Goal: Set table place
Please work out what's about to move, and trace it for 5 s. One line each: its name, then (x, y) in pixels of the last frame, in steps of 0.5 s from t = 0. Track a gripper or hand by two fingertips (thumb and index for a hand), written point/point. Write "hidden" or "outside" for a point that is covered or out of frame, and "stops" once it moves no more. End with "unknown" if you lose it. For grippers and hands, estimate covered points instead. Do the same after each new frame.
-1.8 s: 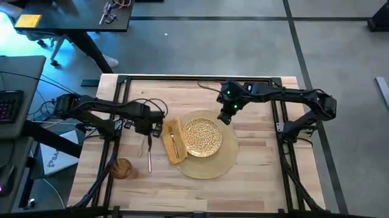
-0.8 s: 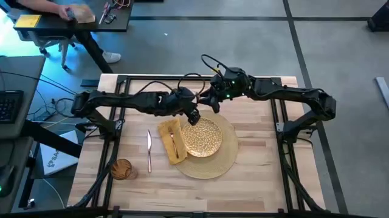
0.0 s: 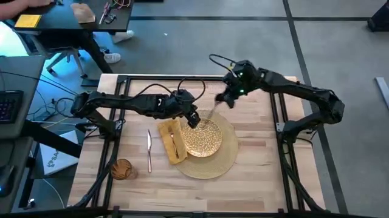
metal spoon: (211, 114) (229, 140) (226, 143) (224, 140) (224, 137) (225, 137) (222, 139) (222, 137) stops
left gripper: (192, 114)/(197, 108) (190, 120)/(195, 116) (183, 136)/(188, 132) (181, 140)/(186, 136) (180, 139)/(186, 135) (179, 139)/(185, 135) (175, 140)/(181, 137) (159, 144)/(167, 143) (147, 148)/(155, 149) (146, 148)/(153, 149) (148, 147)/(151, 147)
right gripper: (215, 101)/(218, 102) (229, 126)/(232, 127) (225, 131)/(228, 131) (222, 128)/(225, 128) (223, 126)/(226, 126) (224, 125)/(227, 126) (221, 128)/(224, 128) stops
human hand: (50, 1)/(53, 3) (53, 12)/(59, 16) (50, 16)/(55, 21) outside outside outside outside outside outside outside outside

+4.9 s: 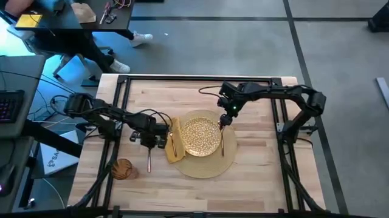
metal table knife: (150, 151) (150, 144) (147, 140) (145, 138) (146, 136) (150, 133) (153, 133) (162, 114) (171, 104) stops
left gripper: (148, 149)/(151, 149) (148, 142)/(151, 142) (146, 141)/(149, 141) (143, 142)/(146, 142) (144, 141)/(147, 142) (147, 139)/(150, 139) (149, 137)/(152, 137) (160, 118)/(162, 118) (167, 108)/(170, 107) (161, 103)/(164, 101) (154, 99)/(157, 97)
right gripper: (219, 125)/(225, 127) (218, 127)/(224, 128) (219, 128)/(224, 129) (219, 129)/(224, 130) (219, 129)/(224, 130) (216, 128)/(221, 128) (208, 117)/(213, 117) (206, 103)/(210, 103) (199, 102)/(203, 104) (181, 107)/(186, 109) (166, 113)/(171, 115)

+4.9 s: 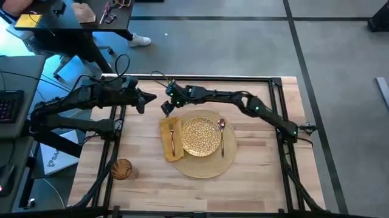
metal spoon: (222, 136) (222, 136) (222, 136) (222, 136) (222, 136) (222, 136) (222, 136) (222, 136) (227, 143) (228, 146) (229, 148)
metal table knife: (172, 103) (172, 103) (172, 103) (172, 104) (172, 104) (171, 104) (174, 104) (179, 105) (201, 111) (212, 107) (216, 105)
round woven placemat: (202, 144) (202, 144) (202, 144) (202, 144) (202, 144) (202, 144) (202, 144) (202, 144) (206, 147) (207, 149) (208, 150)
gold patterned plate: (201, 137) (201, 137) (201, 137) (201, 137) (201, 137) (201, 137) (201, 137) (201, 137) (205, 140) (207, 142) (208, 143)
folded yellow napkin: (171, 139) (171, 139) (171, 139) (171, 139) (171, 139) (171, 139) (171, 139) (171, 139) (177, 138) (179, 137) (181, 137)
metal fork: (172, 139) (172, 139) (172, 139) (172, 139) (172, 139) (172, 139) (172, 139) (172, 139) (177, 139) (179, 138) (180, 137)
right gripper: (165, 112)/(170, 114) (165, 114)/(171, 116) (165, 115)/(170, 116) (168, 110)/(174, 114) (168, 110)/(175, 114) (168, 110)/(174, 113) (167, 112)/(171, 114) (170, 113)/(174, 115) (190, 118)/(194, 120) (201, 112)/(204, 114) (205, 110)/(208, 112)

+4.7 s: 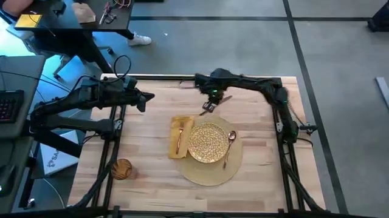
metal table knife: (216, 105) (216, 105) (216, 105) (221, 110) (233, 122) (246, 134) (253, 142) (252, 144) stops
left gripper: (153, 97)/(155, 94) (152, 96)/(155, 94) (152, 96)/(154, 94) (151, 96)/(154, 93) (151, 96)/(153, 94) (151, 96)/(153, 94) (153, 98)/(156, 96) (159, 103)/(161, 101) (161, 105)/(163, 103) stops
right gripper: (205, 110)/(208, 112) (205, 110)/(208, 112) (204, 110)/(207, 112) (209, 115)/(212, 118) (224, 130)/(227, 132) (239, 144)/(243, 145) (249, 152)/(253, 152) (253, 152)/(256, 151) (254, 153)/(258, 152) stops

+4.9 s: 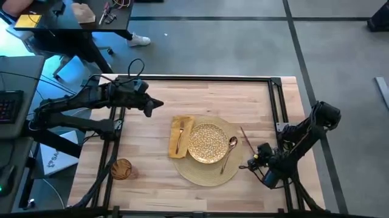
metal table knife: (250, 145) (245, 145) (240, 145) (234, 150) (238, 151) (234, 151) stops
amber drinking cup: (124, 170) (124, 170) (124, 170) (124, 170) (124, 170) (124, 170) (124, 170) (124, 170) (124, 170) (124, 170) (134, 163)
left gripper: (162, 105)/(164, 103) (159, 104)/(161, 103) (156, 104)/(158, 102) (156, 104)/(158, 102) (156, 104)/(158, 102) (156, 104)/(158, 102) (156, 104)/(158, 102) (150, 116)/(153, 114) (117, 147)/(125, 146) (115, 162)/(122, 162) (124, 160)/(130, 159)
right gripper: (253, 155)/(257, 154) (247, 155)/(251, 154) (241, 155)/(245, 154) (235, 159)/(238, 159) (238, 158)/(242, 157) (234, 158)/(237, 157) (232, 157)/(238, 157) (234, 157)/(241, 156) (227, 148)/(232, 144) (221, 133)/(224, 130) (233, 117)/(235, 118)

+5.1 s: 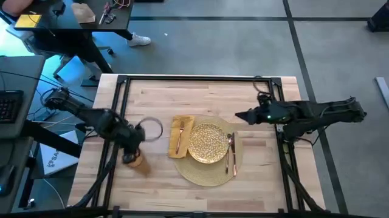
amber drinking cup: (136, 162) (172, 105) (179, 101) stops
left gripper: (126, 160)/(131, 159) (165, 105)/(170, 102) (176, 101)/(182, 98) (176, 100)/(182, 96) (174, 97)/(183, 86) (162, 88)/(170, 74) (146, 80)/(152, 67) (143, 82)/(143, 73) (147, 89)/(144, 83) (152, 101)/(149, 96) (155, 113)/(153, 108)
right gripper: (235, 114)/(238, 116) (240, 110)/(242, 112) (239, 111)/(241, 113) (241, 112)/(243, 113) (248, 113)/(250, 115) (261, 113)/(263, 114) (256, 115)/(258, 117) (248, 117)/(249, 119) stops

